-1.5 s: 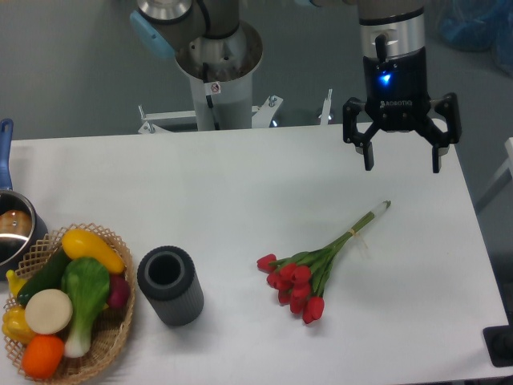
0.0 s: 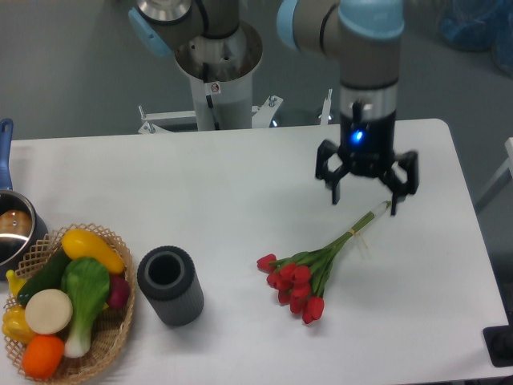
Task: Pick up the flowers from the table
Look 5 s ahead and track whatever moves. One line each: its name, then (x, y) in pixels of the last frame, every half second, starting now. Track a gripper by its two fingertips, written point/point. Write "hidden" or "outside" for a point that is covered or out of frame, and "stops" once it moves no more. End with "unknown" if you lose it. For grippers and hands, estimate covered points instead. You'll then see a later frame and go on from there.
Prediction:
bouquet of red tulips: (315, 265) (315, 265) (315, 265) (315, 265) (315, 265) (315, 265) (315, 265) (315, 265) (316, 266) (318, 271) (323, 282)
gripper: (397, 205)/(343, 196) (355, 245)/(308, 228) (334, 248)/(294, 228) (338, 244)/(302, 221) (350, 248)/(316, 223) (354, 255)/(321, 229) (351, 255)/(318, 229) (349, 258)/(316, 234) (344, 257)/(321, 241) (340, 255)/(329, 247) (341, 256)/(335, 251)

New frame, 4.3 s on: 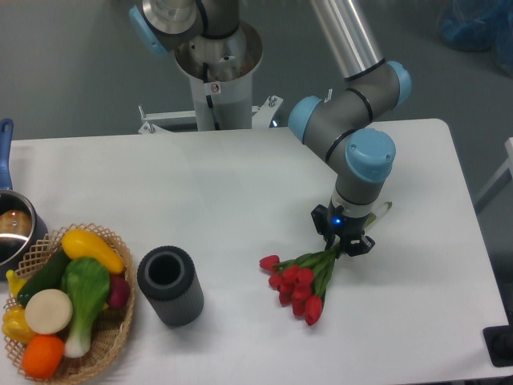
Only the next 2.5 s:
bouquet of red tulips: (317, 267) (321, 278) (324, 288) (323, 294) (327, 291) (347, 290)
gripper: (340, 255)/(327, 246) (338, 254)/(331, 249) (347, 267)/(340, 263) (345, 272)/(335, 268) (346, 267)/(335, 263) (366, 263)/(354, 259)

